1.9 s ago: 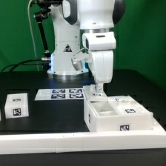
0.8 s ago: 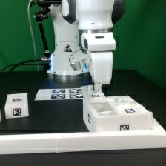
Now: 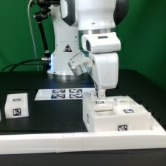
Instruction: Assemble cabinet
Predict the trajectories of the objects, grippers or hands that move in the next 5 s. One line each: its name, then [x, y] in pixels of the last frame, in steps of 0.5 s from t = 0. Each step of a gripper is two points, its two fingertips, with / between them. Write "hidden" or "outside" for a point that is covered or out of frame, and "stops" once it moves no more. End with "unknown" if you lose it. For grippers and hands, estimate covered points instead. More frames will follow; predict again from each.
white cabinet door with handle: [97, 100] [102, 107] stops
gripper: [100, 97]/[100, 97] [105, 105]/[104, 104] [107, 106]/[106, 105] [107, 98]/[100, 92] [104, 73]/[107, 72] [110, 74]/[113, 73] [109, 74]/[113, 74] [97, 79]/[115, 76] [94, 80]/[119, 76] [91, 91]/[120, 86] [93, 93]/[122, 87]

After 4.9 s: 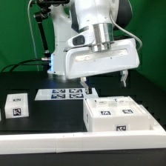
gripper: [92, 93]/[120, 88] [97, 94]/[126, 90] [90, 103]/[118, 99] [87, 105]/[115, 102] [83, 114]/[113, 111] [87, 116]/[117, 112] [87, 114]/[117, 111] [93, 114]/[122, 111] [94, 115]/[120, 112] [106, 114]/[114, 113] [109, 114]/[109, 114]

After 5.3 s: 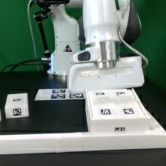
white cabinet body: [117, 112] [118, 103] [117, 104] [112, 102] [114, 100] [113, 102] [115, 104] stops
white cabinet door with handle: [103, 103] [105, 98] [104, 98] [99, 97] [102, 96] [101, 98] [103, 110] stops
white cabinet door with handle: [125, 103] [128, 97] [126, 98] [122, 97] [125, 96] [125, 98] [128, 109] stops
gripper: [108, 107]/[108, 107] [110, 86]/[110, 86] [109, 89]/[109, 89] [104, 84]/[104, 83] [108, 74]/[108, 74] [108, 72]/[108, 72] [108, 66]/[108, 66] [100, 71]/[117, 69] [63, 81]/[93, 77] [34, 84]/[64, 79] [31, 86]/[61, 81]

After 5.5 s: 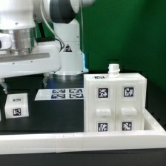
white cabinet top block: [17, 106] [17, 106] [17, 106] [24, 99] [40, 81] [57, 64] [69, 53] [74, 53] [102, 48] [112, 53] [114, 57]
gripper: [11, 92]/[40, 88] [1, 100]/[31, 97] [2, 105]/[31, 101] [6, 106]/[27, 103] [13, 97]/[34, 95] [35, 67]/[57, 63] [55, 54]/[78, 50] [58, 53]/[82, 50] [83, 48]/[108, 45] [96, 52]/[122, 49] [98, 56]/[124, 54]

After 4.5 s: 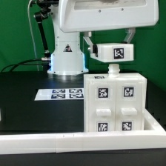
white cabinet body: [115, 104] [115, 104] [116, 104] [119, 104] [119, 104] [119, 104] [119, 105] [120, 105] [121, 105] [122, 105] [123, 105]
white cabinet door with handle: [103, 110] [103, 110] [104, 110] [107, 110] [107, 110] [107, 110] [107, 110] [108, 110] [109, 110] [110, 110] [111, 110]
white cabinet door with handle: [128, 109] [128, 109] [129, 109] [132, 109] [132, 109] [133, 109] [133, 110] [133, 110] [134, 110] [135, 109] [136, 109]
white cabinet top block: [112, 53] [114, 57] [116, 58] [120, 59] [121, 65] [121, 67] [121, 67] [121, 67] [122, 67] [122, 67] [124, 67]
gripper: [96, 52]/[122, 49] [98, 56]/[124, 54] [99, 58]/[125, 55] [103, 59]/[129, 56] [105, 66]/[131, 63] [104, 66]/[131, 64] [104, 66]/[131, 63] [104, 66]/[132, 64] [105, 65]/[133, 65] [112, 64]/[135, 66] [117, 64]/[133, 67]

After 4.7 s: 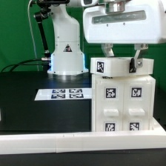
white cabinet door with handle: [110, 110] [112, 110] stops
white cabinet top block: [122, 67] [124, 67] [127, 67] [126, 67] [124, 68] stops
gripper: [114, 64]/[134, 66] [119, 64]/[133, 67] [124, 64]/[130, 67] [128, 64]/[126, 67] [130, 59]/[131, 63] [134, 51]/[137, 52] [125, 51]/[148, 50] [119, 55]/[157, 50] [118, 55]/[160, 48] [119, 56]/[156, 51] [122, 58]/[147, 54]

